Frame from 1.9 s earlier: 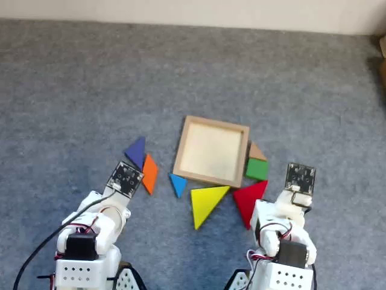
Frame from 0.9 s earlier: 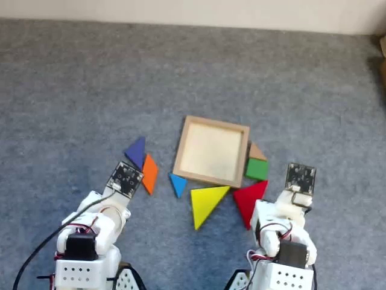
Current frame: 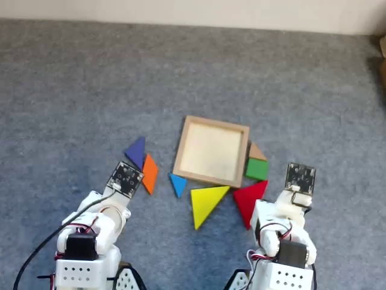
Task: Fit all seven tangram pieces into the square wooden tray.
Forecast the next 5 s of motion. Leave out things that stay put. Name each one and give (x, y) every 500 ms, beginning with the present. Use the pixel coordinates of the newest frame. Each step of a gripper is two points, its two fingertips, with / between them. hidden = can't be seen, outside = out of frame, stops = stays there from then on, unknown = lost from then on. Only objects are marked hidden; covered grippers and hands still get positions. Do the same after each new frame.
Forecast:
right gripper: (273, 211)/(278, 213) (273, 211)/(278, 213) (284, 212)/(289, 214) (305, 180)/(311, 181) (311, 178)/(317, 179) (294, 175)/(300, 176) (278, 172)/(284, 173) (262, 171)/(269, 171) (250, 174)/(261, 175) (242, 177)/(257, 178) (239, 179)/(259, 180)

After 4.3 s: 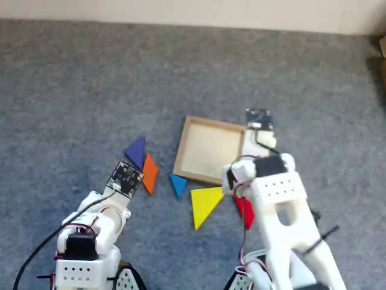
right gripper: (243, 176)/(256, 177) (240, 179)/(258, 179) (238, 181)/(261, 182) (238, 180)/(261, 183) (237, 181)/(260, 186) (236, 186)/(260, 190) (235, 192)/(259, 196) (241, 198)/(264, 198) (244, 195)/(268, 196) (243, 189)/(267, 196) (245, 190)/(268, 199)

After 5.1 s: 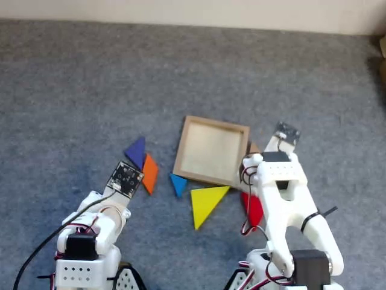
large red triangle: (256, 203) (259, 208) (260, 210) (258, 213) (255, 223) stops
right gripper: (245, 190)/(268, 200) (244, 196)/(267, 205) (245, 198)/(268, 205) (245, 201)/(269, 204) (246, 205)/(270, 205) (238, 189)/(262, 188) (236, 211)/(261, 208) (234, 217)/(259, 213) (234, 222)/(258, 216) (235, 228)/(259, 221) (236, 233)/(261, 226)

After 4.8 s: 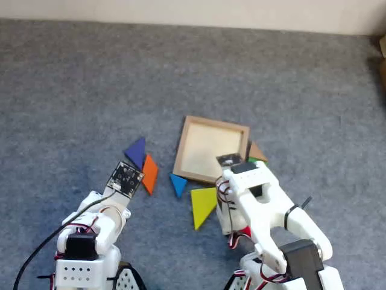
large red triangle: (255, 223) (255, 221) (254, 220) (252, 215) (250, 214) (250, 213) (249, 207) (248, 196) (243, 177) (241, 170) (241, 170)
square wooden tray: (211, 151) (211, 151) (211, 151) (211, 150) (211, 150) (211, 150) (211, 150) (210, 147) (203, 135) (201, 131) (201, 131)
green square: (257, 169) hidden hidden hidden hidden hidden hidden hidden (248, 152) (247, 144) (247, 144)
small brown triangle: (256, 153) (256, 153) (256, 153) (256, 153) hidden hidden hidden hidden hidden (247, 129) hidden
right gripper: (237, 234)/(261, 227) (235, 232)/(261, 225) (233, 229)/(261, 223) (233, 222)/(261, 217) (235, 213)/(261, 210) (235, 210)/(260, 208) (238, 209)/(259, 207) (241, 204)/(259, 203) (241, 185)/(255, 185) (243, 169)/(257, 170) (244, 145)/(260, 149)

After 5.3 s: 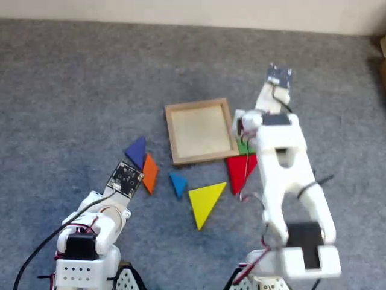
large red triangle: (241, 170) (240, 181) (238, 192) (238, 194) (238, 194) hidden hidden hidden hidden hidden (241, 194)
green square: (247, 144) (248, 158) (250, 172) (250, 175) (253, 173) stops
right gripper: (244, 130)/(262, 136) (243, 146)/(262, 150) (242, 162)/(263, 165) (236, 160)/(259, 159) (194, 187)/(218, 185) (189, 201)/(215, 200) (190, 199)/(216, 200) (191, 197)/(216, 200) (191, 196)/(216, 199) (193, 194)/(217, 196) (195, 191)/(218, 192)

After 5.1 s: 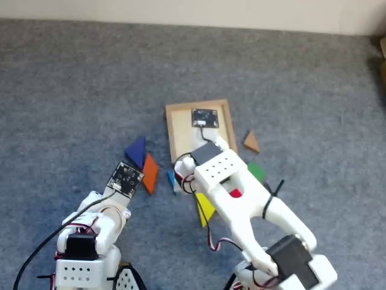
large red triangle: (241, 194) (246, 197) (252, 198) stops
large yellow triangle: (209, 198) (213, 200) (216, 199) (215, 196) (211, 188) (208, 181) (202, 159) (196, 138) (194, 130) stops
right gripper: (194, 190)/(218, 191) (200, 206)/(221, 204) (205, 202)/(223, 202) (203, 198)/(219, 198) (206, 190)/(217, 190) (203, 184)/(214, 183) (198, 161)/(209, 160) (192, 138)/(203, 137) (188, 127)/(202, 126) (190, 123)/(208, 121) (199, 116)/(219, 116)

